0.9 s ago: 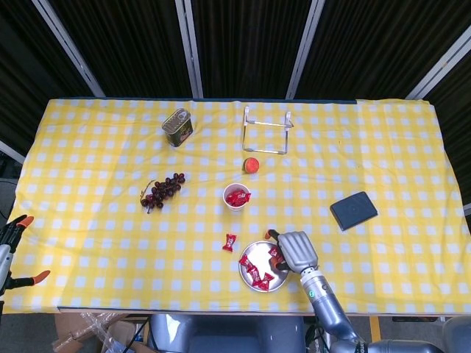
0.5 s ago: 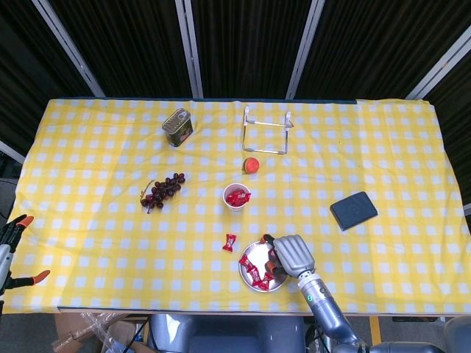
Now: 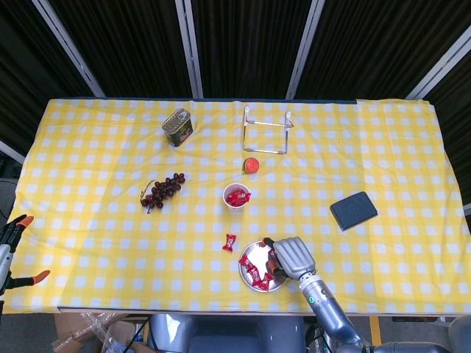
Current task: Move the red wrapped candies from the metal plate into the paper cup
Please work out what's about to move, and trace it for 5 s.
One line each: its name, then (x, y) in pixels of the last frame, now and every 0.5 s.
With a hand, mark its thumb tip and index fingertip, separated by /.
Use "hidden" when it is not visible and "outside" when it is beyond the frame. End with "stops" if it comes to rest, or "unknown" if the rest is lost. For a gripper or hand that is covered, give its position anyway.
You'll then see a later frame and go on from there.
red wrapped candy: (275, 253) (275, 253) (275, 253) (275, 253) (276, 255) (268, 247) (255, 220) (247, 202) (240, 194) stops
right robot hand: (269, 262)/(262, 245) (272, 260)/(266, 243) (273, 261)/(266, 245) (276, 258)/(271, 244) (278, 259)/(274, 248) (270, 253)/(266, 242) (257, 224)/(254, 213) (249, 207)/(246, 196) (244, 203)/(239, 186) (244, 209)/(239, 187) (242, 233)/(235, 211)

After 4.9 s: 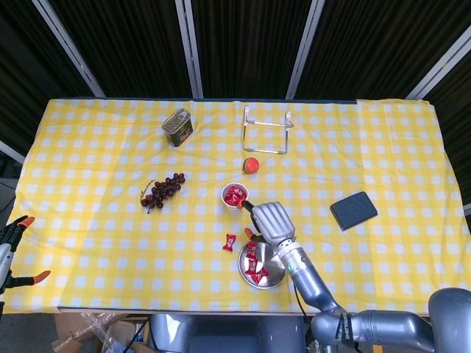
red wrapped candy: (230, 242) (230, 242) (230, 242) (230, 242) (230, 243) (228, 243) (226, 244) (227, 233) (236, 201) (236, 192) (236, 194)
right robot hand: (247, 229)/(239, 207) (226, 249)/(216, 229) (227, 249)/(219, 227) (230, 248)/(224, 231) (231, 249)/(227, 235) (229, 249)/(224, 234) (228, 249)/(224, 237) (229, 238)/(226, 226) (236, 210)/(233, 196) (238, 199)/(235, 184) (240, 204)/(235, 175)

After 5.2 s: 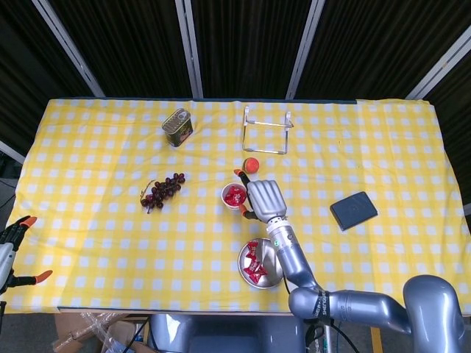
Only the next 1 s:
left robot hand: (52, 271)/(36, 218) (48, 269)/(32, 216) (42, 267)/(26, 213)
right robot hand: (241, 206)/(235, 171) (270, 219)/(263, 181) (333, 248)/(322, 205)

